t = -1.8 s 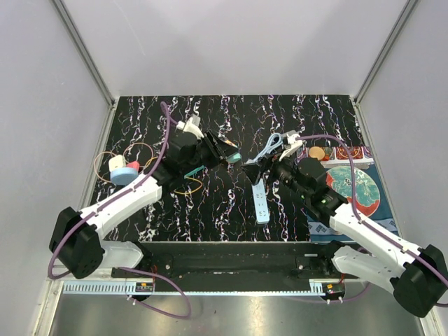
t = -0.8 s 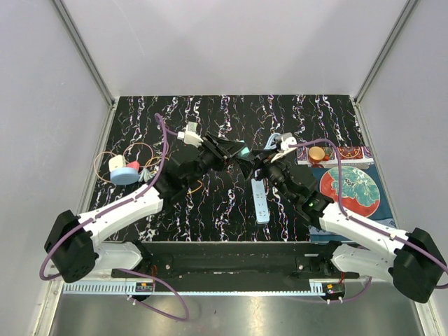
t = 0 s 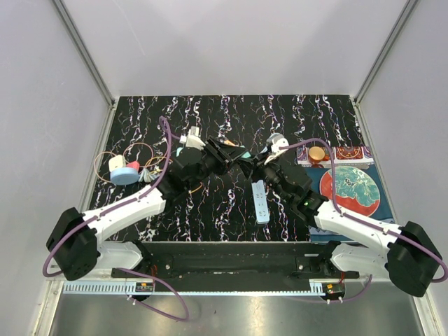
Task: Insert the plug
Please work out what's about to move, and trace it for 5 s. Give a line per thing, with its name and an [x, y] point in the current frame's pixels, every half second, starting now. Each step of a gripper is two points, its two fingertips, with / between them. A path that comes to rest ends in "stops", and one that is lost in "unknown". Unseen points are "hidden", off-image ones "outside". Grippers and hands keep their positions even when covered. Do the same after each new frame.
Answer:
small teal plug: [245, 154] [245, 153] hidden [263, 188] [261, 189] stops
left gripper: [247, 149]/[239, 160] [209, 135]/[201, 155] [175, 143]/[175, 165] [174, 154]/[173, 173] [168, 155]/[167, 173] [166, 155]/[165, 173] stops
right gripper: [250, 154]/[242, 162] [252, 150]/[244, 161] [249, 178]/[259, 180] [257, 185]/[269, 185] [256, 188]/[267, 188] stops

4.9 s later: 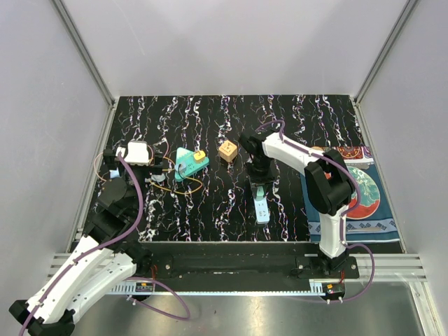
small teal plug: [260, 190] [259, 192] [258, 191] [258, 185] [258, 183] hidden hidden hidden [253, 183] stops
light blue power strip: [260, 201] [260, 201] [260, 201] [260, 194] [260, 192] [257, 192] stops
left gripper: [164, 155]/[163, 172] [163, 154]/[163, 172] [163, 154]/[162, 172] [166, 155]/[165, 172] [173, 153]/[171, 172] [183, 153]/[179, 173] [203, 146]/[196, 167] [230, 136]/[221, 154] [239, 141]/[228, 158] [243, 140]/[231, 161] [241, 143]/[230, 163]
right gripper: [254, 190]/[265, 189] [254, 192]/[265, 191] [253, 191]/[265, 190] [247, 173]/[266, 172] [252, 176]/[268, 181] [251, 182]/[266, 192] [249, 182]/[264, 191] [260, 180]/[270, 188] [269, 179]/[274, 192] [268, 178]/[273, 193] [264, 178]/[271, 194]

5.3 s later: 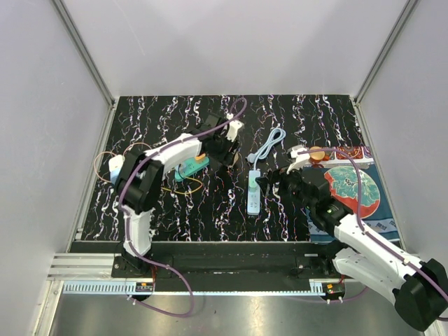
orange cube adapter: [230, 155] [229, 145] [228, 165] [233, 170] [235, 173] [237, 176] [248, 181] [260, 187] [261, 195] [259, 199] [257, 200]
left gripper: [237, 146]/[229, 165] [222, 137]/[229, 158] [218, 159]/[228, 180] [221, 161]/[232, 186] [223, 164]/[232, 191] [226, 167]/[232, 195] [211, 164]/[212, 189] [193, 160]/[187, 180] [179, 154]/[175, 177] [171, 151]/[169, 174] [167, 150]/[166, 173]
right gripper: [257, 180]/[267, 195] [249, 177]/[261, 193] [249, 166]/[241, 184] [246, 164]/[237, 183] [246, 165]/[236, 183] [247, 165]/[235, 183] [251, 173]/[248, 187] [254, 183]/[262, 192] [254, 190]/[261, 200] [255, 191]/[255, 204] [256, 192]/[252, 206]

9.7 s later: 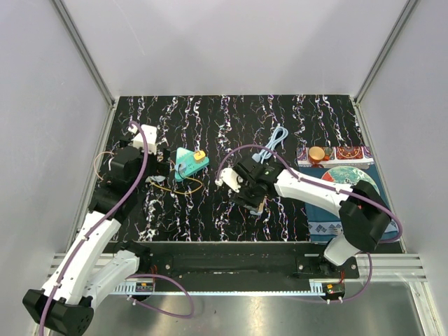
orange cube adapter: [255, 202] [260, 203] [262, 204] stops
right gripper: [260, 195]/[255, 209] [268, 197]/[262, 212] [270, 197]/[263, 212] [266, 196]/[261, 210] [267, 196]/[262, 210] [270, 196]/[266, 211] [273, 196]/[269, 211] [270, 196]/[267, 210] [267, 195]/[264, 210] [266, 195]/[263, 212] [263, 195]/[262, 212]

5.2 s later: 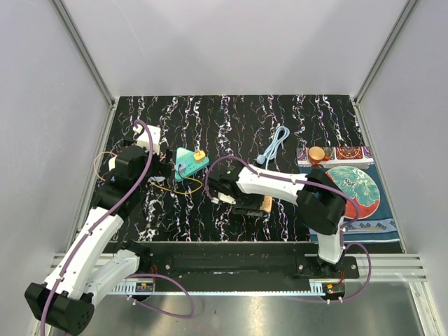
small teal plug: hidden hidden hidden hidden [264, 200] [264, 200] [264, 200] [254, 191] [238, 170] stops
light blue power strip: [263, 195] [264, 195] [265, 196] [269, 199] [272, 203] [273, 205] [273, 205] [263, 197] [243, 177] [241, 177] [244, 180]
orange cube adapter: [263, 204] [262, 203] [260, 203] [253, 204] [246, 205] [243, 205] [242, 205] [239, 205] [229, 203] [226, 205] [225, 205]
right gripper: [263, 196]/[262, 213] [264, 195]/[261, 211] [263, 195]/[259, 210] [258, 197]/[251, 212] [253, 198]/[244, 213] [255, 195]/[256, 205] [261, 189]/[282, 190] [262, 181]/[272, 184] [248, 163]/[256, 170] [248, 165]/[256, 173] [252, 169]/[260, 176]

